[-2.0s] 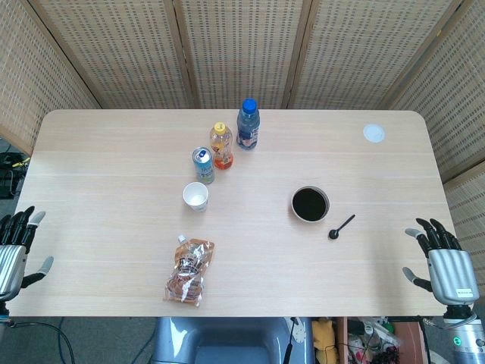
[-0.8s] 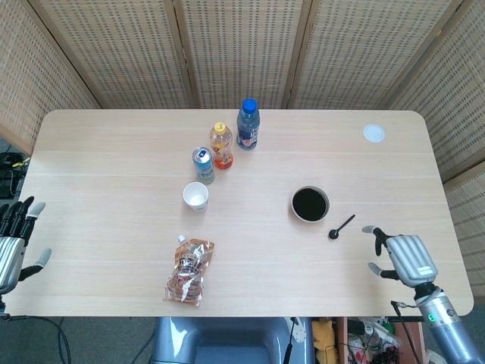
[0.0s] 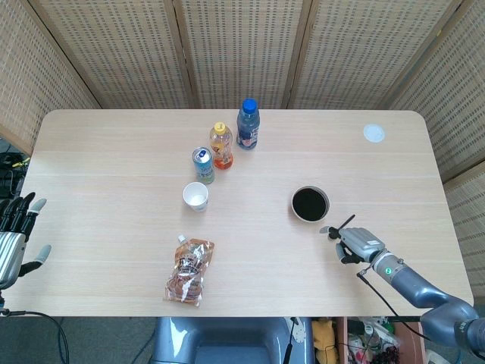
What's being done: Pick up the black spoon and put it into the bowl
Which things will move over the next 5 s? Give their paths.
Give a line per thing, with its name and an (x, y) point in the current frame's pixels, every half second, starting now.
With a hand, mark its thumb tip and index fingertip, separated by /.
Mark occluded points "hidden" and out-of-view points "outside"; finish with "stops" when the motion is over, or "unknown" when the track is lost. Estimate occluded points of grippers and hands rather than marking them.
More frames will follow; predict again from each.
black spoon: (341, 227) (341, 227) (341, 227) (340, 227) (339, 227) (340, 227) (341, 229) (346, 236) (355, 247) stops
left robot hand: (49, 246)/(45, 199) (49, 246)/(45, 201) (49, 248)/(45, 202) (51, 248)/(46, 202) (52, 247)/(48, 202) (52, 248)/(48, 203) (51, 249)/(47, 204) (53, 250)/(49, 204) (53, 250)/(50, 204) (50, 249)/(46, 203) (41, 250)/(35, 204)
right robot hand: (337, 245)/(321, 231) (343, 243)/(328, 231) (345, 245)/(331, 232) (351, 247)/(337, 235) (360, 248)/(346, 236) (358, 247)/(345, 235) (357, 250)/(344, 238) (367, 251)/(354, 239) (375, 249)/(365, 237) (369, 252)/(365, 238) (352, 243)/(349, 231)

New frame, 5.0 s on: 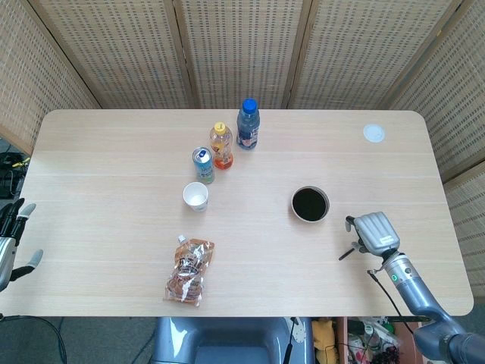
black spoon: (355, 247) (355, 247) (355, 247) (355, 247) (355, 246) (352, 244) (349, 240) (346, 239) (343, 240) (328, 229) (306, 217)
left robot hand: (41, 250)/(35, 204) (38, 251)/(30, 204) (37, 253)/(31, 206) (37, 254)/(31, 208) (36, 255)/(29, 209) (35, 256)/(28, 209) (35, 256)/(28, 209) (35, 255)/(28, 209) (37, 255)/(31, 209) (37, 255)/(30, 210) (34, 257)/(26, 211)
right robot hand: (352, 243)/(349, 231) (346, 252)/(339, 241) (343, 256)/(335, 248) (343, 256)/(336, 249) (343, 256)/(337, 250) (342, 255)/(336, 249) (341, 254)/(336, 249) (340, 253)/(336, 249) (336, 252)/(333, 248) (318, 238)/(316, 233) (290, 220)/(289, 215)

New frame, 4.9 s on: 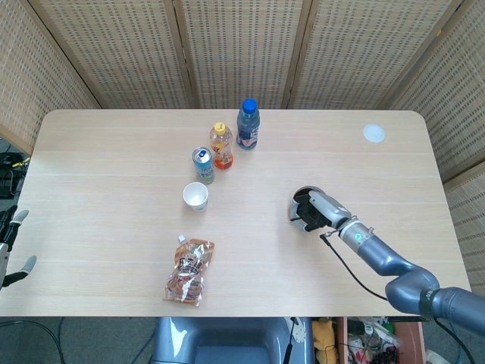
black spoon: (308, 218) (294, 212) (305, 209) (306, 204) (305, 209) (303, 206) (307, 206) (308, 205) (306, 208) stops
left robot hand: (35, 256)/(27, 211) (28, 259)/(19, 214) (29, 259)/(20, 214) (29, 261)/(20, 215) (29, 261)/(20, 215) (27, 264)/(18, 218) (29, 264)/(20, 218) (29, 265)/(19, 219) (28, 265)/(18, 219) (24, 263)/(14, 217) (26, 256)/(14, 211)
right robot hand: (293, 221)/(292, 217) (278, 214)/(277, 209) (289, 211)/(288, 206) (291, 204)/(290, 199) (290, 211)/(288, 207) (289, 206)/(286, 202) (293, 206)/(291, 202) (294, 204)/(293, 200) (295, 208)/(290, 195) (296, 209)/(291, 185) (333, 202)/(333, 173)

